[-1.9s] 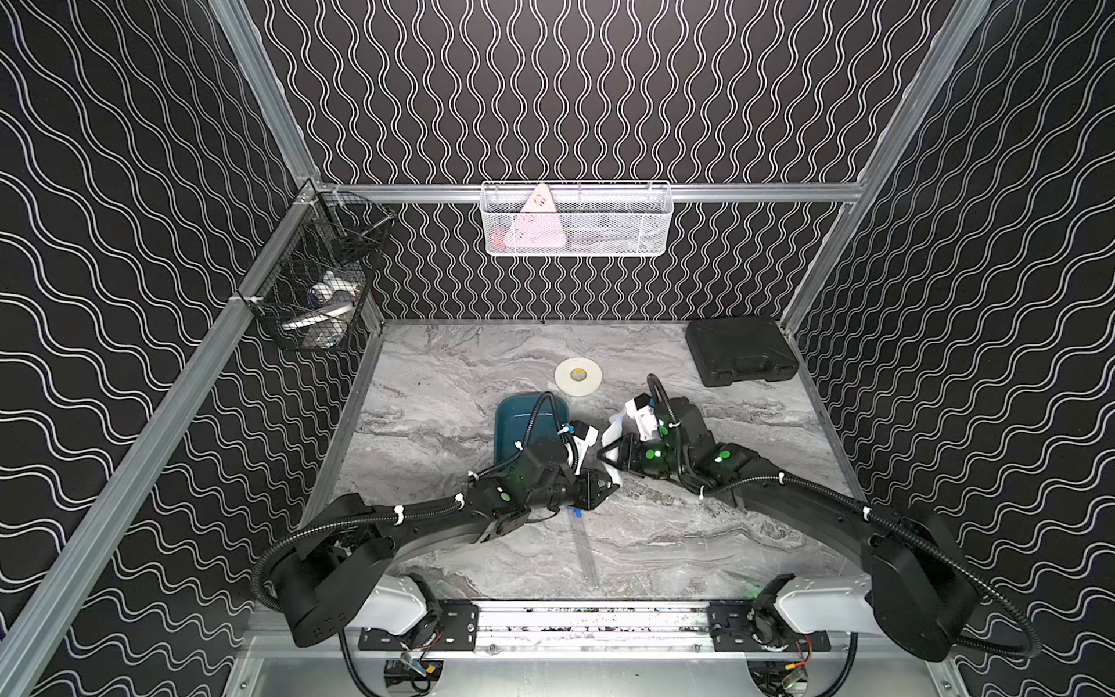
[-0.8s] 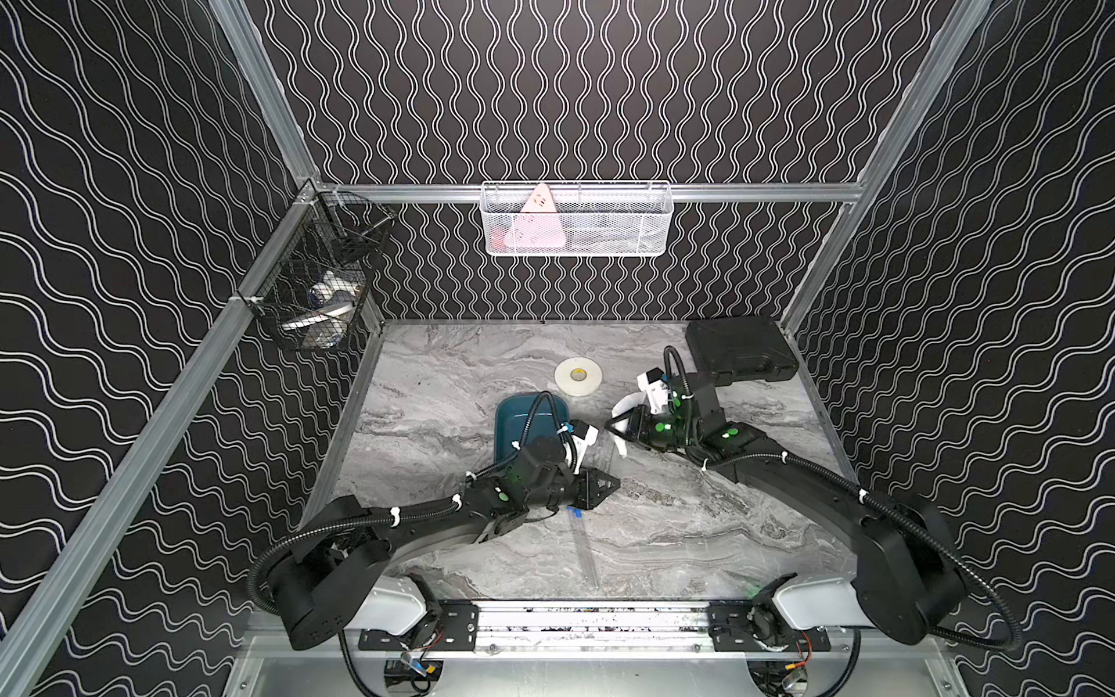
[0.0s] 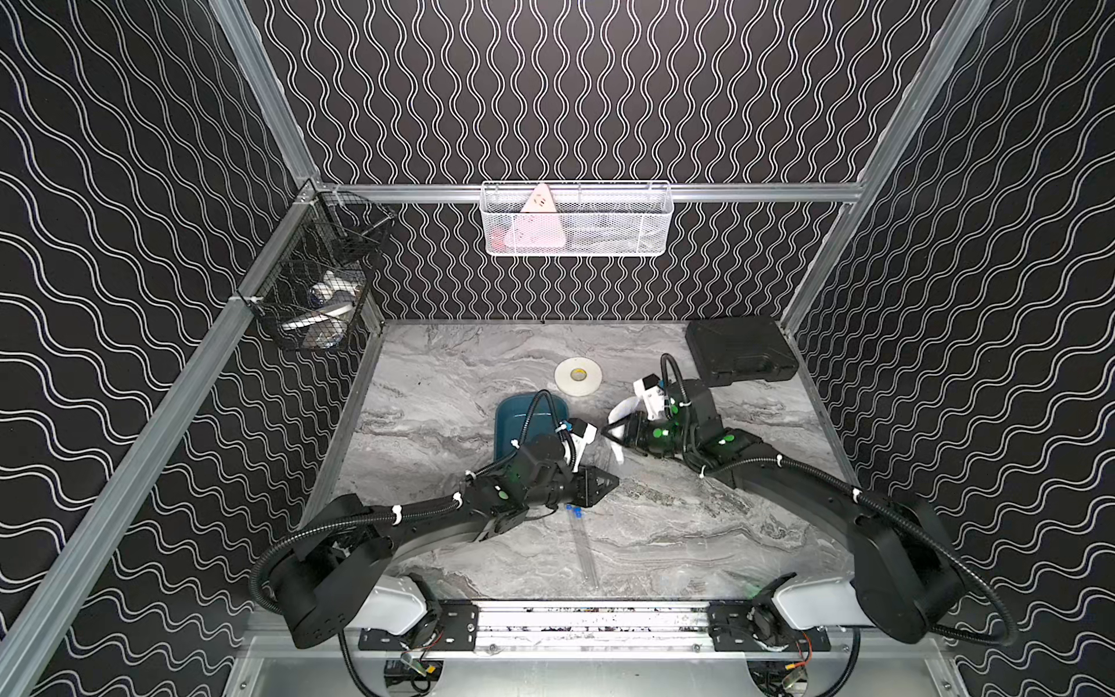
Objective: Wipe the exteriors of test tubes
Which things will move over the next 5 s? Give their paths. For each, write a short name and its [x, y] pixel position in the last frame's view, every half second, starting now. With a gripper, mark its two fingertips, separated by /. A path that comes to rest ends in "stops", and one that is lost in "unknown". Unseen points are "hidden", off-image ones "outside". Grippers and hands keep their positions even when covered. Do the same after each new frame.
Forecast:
white wipe: [620, 425] [611, 448] [619, 448] [627, 448] [634, 448] [619, 451] [621, 448] [613, 450] [612, 451] [610, 467] [606, 476]
blue-capped test tube: [613, 448] [610, 453] [610, 451] [610, 450] [610, 448] [600, 443] [603, 438] [607, 443] [609, 449] [610, 469] [607, 481]
robot's left gripper: [614, 482]/[619, 483] [612, 485]/[616, 486] [612, 479]/[617, 480] [610, 484]/[614, 484] [610, 479]/[614, 480] [609, 477]/[614, 477] [610, 471]/[615, 471] [615, 472]/[619, 473] [607, 478]/[615, 479] [583, 443]/[599, 445] [597, 442]/[609, 443]
robot's right gripper: [603, 431]/[607, 433] [593, 466]/[597, 467] [603, 416]/[606, 419] [614, 413]/[619, 416] [618, 438]/[622, 441] [600, 443]/[605, 446] [605, 439]/[610, 442] [593, 440]/[599, 442] [593, 442]/[597, 443] [592, 464]/[596, 464] [585, 477]/[588, 477]

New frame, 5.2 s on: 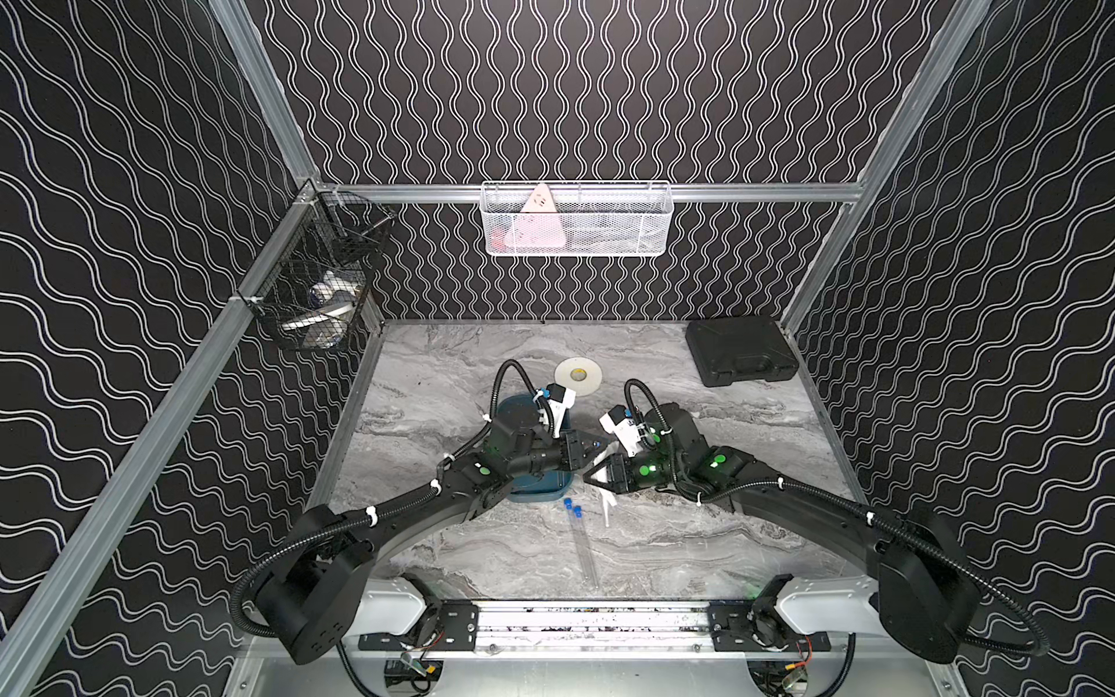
white wipe: [605, 479] [603, 478] [596, 478] [592, 485] [589, 481] [587, 477] [586, 469] [587, 457] [586, 492] [603, 498] [626, 486]
blue-capped test tube: [606, 486] [603, 485] [596, 482] [590, 479] [587, 475] [584, 472] [583, 469] [585, 465] [579, 458] [564, 446] [552, 447]
robot's left gripper: [600, 442]/[606, 442] [600, 441]/[604, 441] [593, 435]/[598, 435] [590, 436]/[595, 435] [588, 432]/[592, 431] [587, 426]/[591, 425] [588, 438]/[592, 437] [585, 423]/[589, 422] [585, 429]/[588, 428] [562, 400]/[566, 399] [551, 410]/[556, 409]
robot's right gripper: [585, 478]/[588, 478] [583, 474]/[588, 473] [578, 485]/[582, 484] [573, 464]/[577, 464] [574, 488]/[577, 489] [571, 448]/[574, 449] [564, 491]/[567, 491] [567, 450]/[570, 450] [566, 485]/[569, 485] [576, 506]/[580, 506] [616, 464]/[619, 466]

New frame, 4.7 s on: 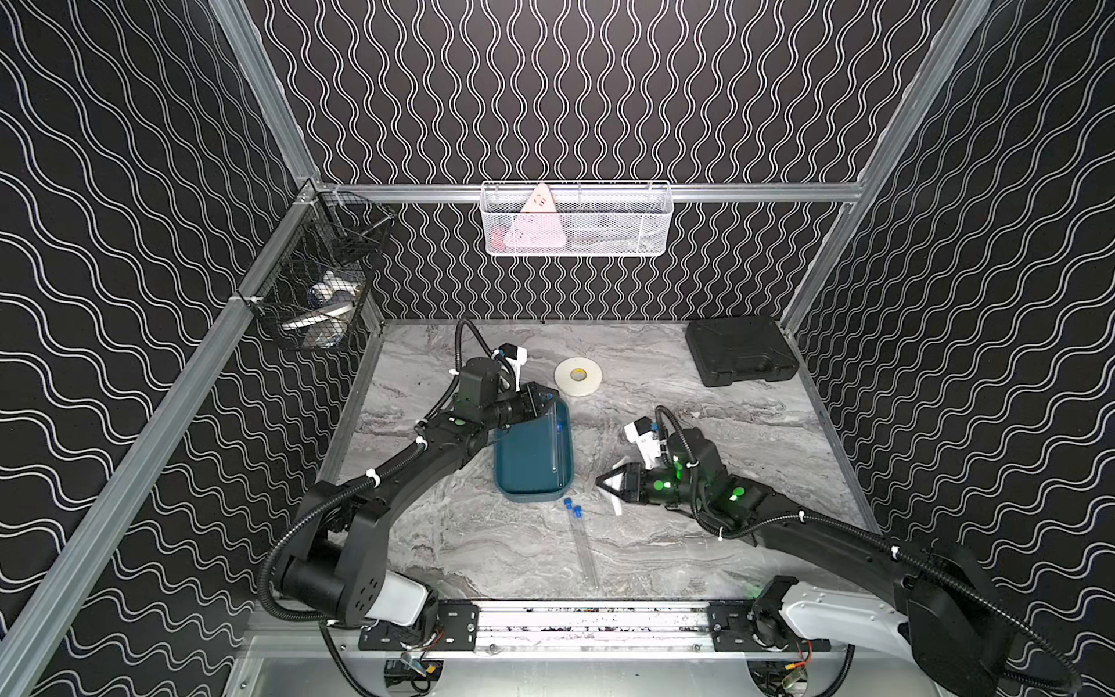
white wipe: [615, 491] [634, 483] [646, 495] [665, 508] [673, 510] [665, 499] [655, 493] [645, 509] [642, 518] stops
robot's left gripper: [553, 395]/[558, 394] [551, 420]/[556, 419] [544, 420]/[556, 417] [534, 418]/[550, 414] [532, 432]/[549, 429] [540, 461]/[558, 460] [594, 493]/[612, 497] [639, 491]/[644, 493] [636, 484]/[637, 485] [572, 470]/[582, 473] [527, 473]/[541, 474]
robot's right gripper: [597, 481]/[600, 482] [618, 474]/[622, 475] [624, 488]/[638, 494] [624, 482]/[656, 486] [633, 502]/[673, 502] [621, 489]/[657, 494] [619, 469]/[643, 475] [626, 465]/[647, 471] [635, 461]/[655, 467] [615, 503]/[635, 504] [581, 524]/[597, 521]

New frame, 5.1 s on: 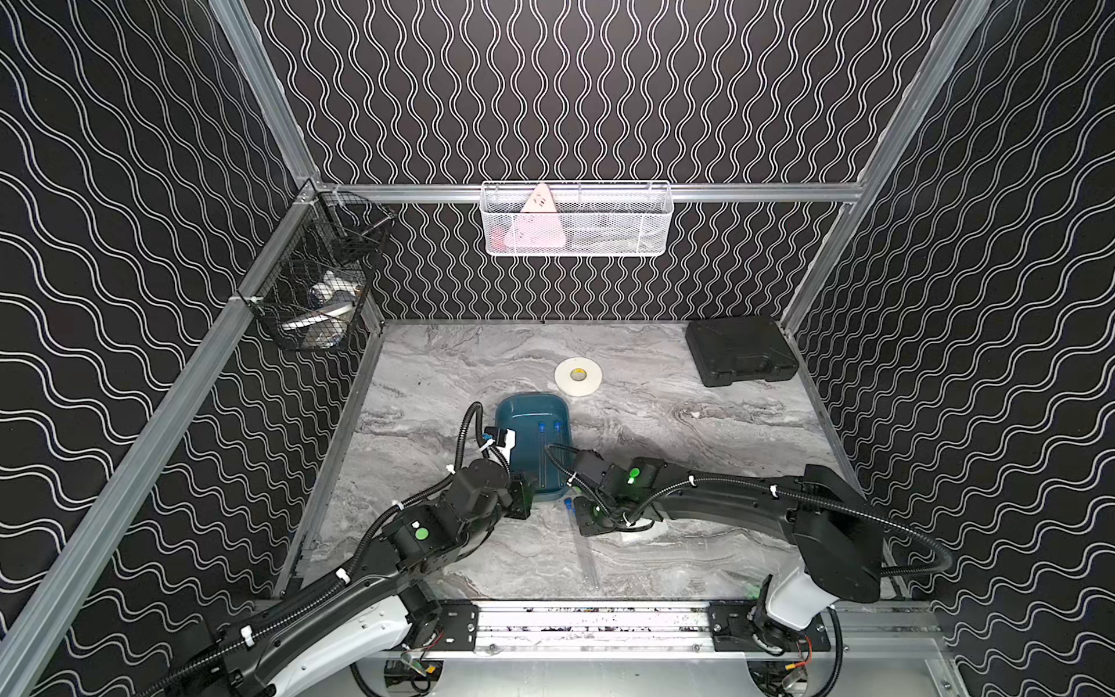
blue-capped test tube: [587, 547] [587, 547] [592, 547] [609, 540] [624, 511] [622, 476] [615, 450] [617, 437] [618, 434] stops
robot's left gripper: [525, 474]/[539, 476] [523, 476]/[537, 478] [524, 478]/[537, 480] [531, 482]/[546, 484] [558, 479]/[574, 481] [601, 480]/[620, 485] [609, 469]/[625, 475] [607, 461]/[623, 467] [607, 453]/[620, 458] [598, 447]/[616, 455] [613, 456]/[619, 459]
robot's right gripper: [581, 524]/[596, 521] [578, 526]/[592, 523] [586, 525]/[596, 523] [605, 512]/[612, 511] [624, 473]/[630, 474] [624, 440]/[630, 442] [622, 415]/[627, 417] [631, 405]/[636, 407] stops

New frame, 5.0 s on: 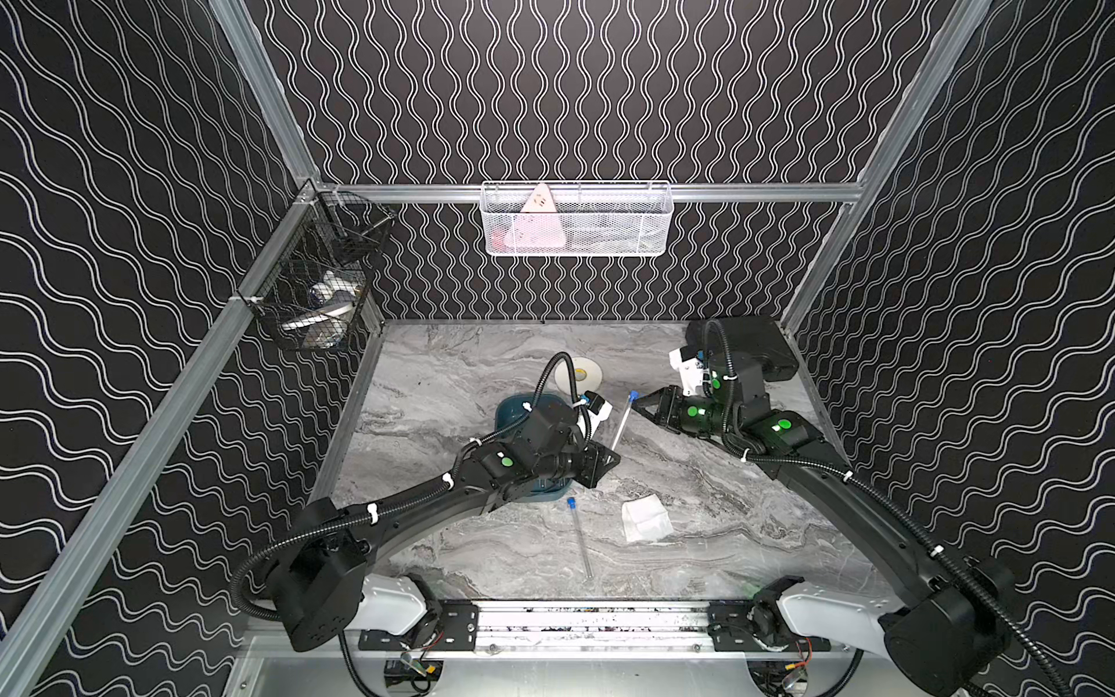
white wipe: [645, 519] [645, 519] [645, 519] [645, 519] [645, 519] [645, 519] [648, 521] [645, 518] [630, 467] [607, 424] [613, 454]
blue-capped test tube: [622, 427] [615, 427] [611, 427] [609, 428] [603, 432] [595, 441] [591, 443] [589, 443] [603, 453] [620, 464] [624, 459]
robot's left gripper: [613, 456]/[619, 459] [612, 455]/[617, 457] [609, 453]/[615, 455] [606, 458]/[611, 459] [602, 464]/[607, 465] [594, 473]/[599, 474] [592, 474]/[597, 475] [590, 475]/[595, 476] [599, 486]/[604, 487] [619, 499]/[624, 500] [626, 490]/[631, 491]
robot's right gripper: [632, 404]/[637, 406] [628, 399]/[652, 409] [646, 455]/[674, 466] [658, 490]/[685, 500] [653, 509]/[677, 514] [640, 526]/[658, 527] [642, 539]/[657, 538] [654, 526]/[655, 526] [642, 429]/[643, 429] [613, 391]/[615, 391] [645, 454]/[646, 454]

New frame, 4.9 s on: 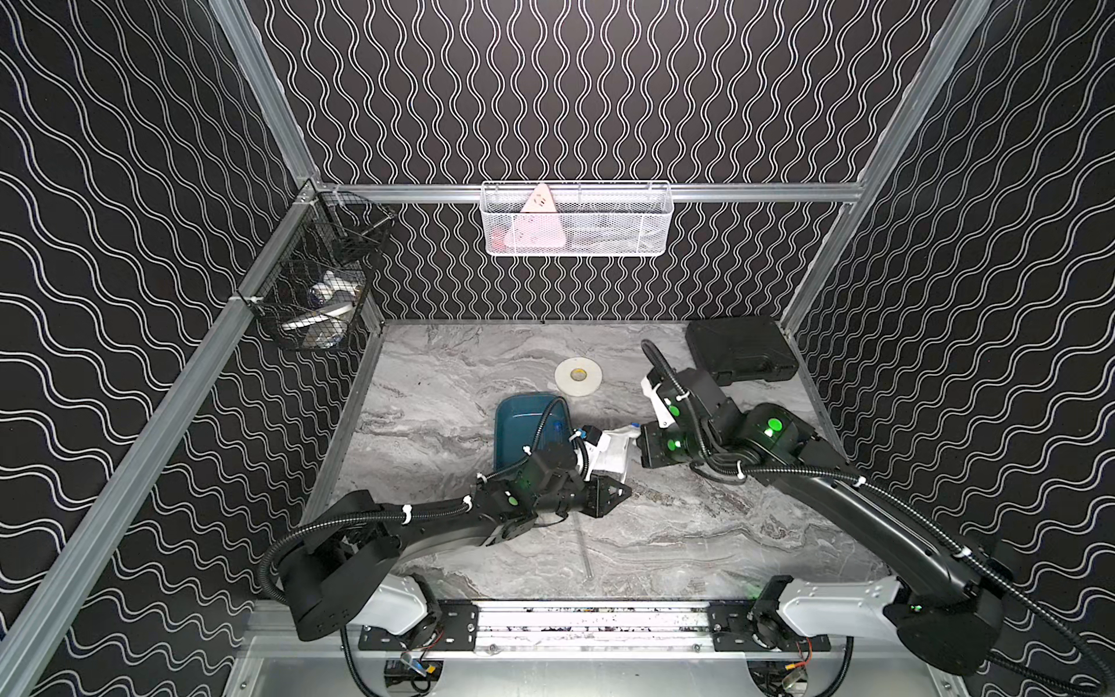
robot's right gripper: [638, 442]/[639, 442] [657, 480]/[658, 480] [647, 471]/[685, 473] [615, 455]/[632, 460] [618, 440]/[624, 442] [607, 450]/[612, 452] [612, 430]/[616, 432] [598, 462]/[603, 463] [604, 425]/[608, 426] [596, 457]/[601, 458] [595, 446]/[599, 447]

